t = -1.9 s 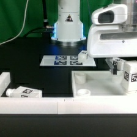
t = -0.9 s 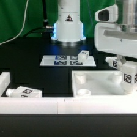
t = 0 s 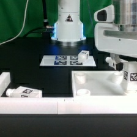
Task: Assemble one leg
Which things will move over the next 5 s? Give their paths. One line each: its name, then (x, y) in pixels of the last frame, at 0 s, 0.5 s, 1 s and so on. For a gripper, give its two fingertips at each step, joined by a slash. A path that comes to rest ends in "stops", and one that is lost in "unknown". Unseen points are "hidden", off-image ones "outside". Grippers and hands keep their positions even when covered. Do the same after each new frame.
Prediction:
gripper: (124, 71)/outside (118, 72)/outside (119, 76)/outside (128, 75)/outside (133, 76)/outside (126, 75)/outside (118, 76)/outside (120, 76)/outside (126, 75)/outside (132, 74)/outside (124, 73)/outside

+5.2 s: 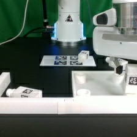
gripper: (122, 73)/outside (117, 75)/outside (125, 75)/outside (124, 75)/(132, 79) (126, 74)/(130, 79) (122, 72)/outside (116, 77)/outside (124, 78)/outside (127, 77)/(136, 81) (135, 77)/outside (120, 76)/outside

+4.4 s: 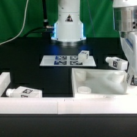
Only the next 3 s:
white table leg with tags: (134, 80) (133, 81) (132, 81) (131, 81) stops
gripper: (135, 77)/outside (122, 76)/outside (118, 77)/outside (122, 78)/outside (127, 78)/outside (136, 78)/outside (136, 79)/(136, 83)

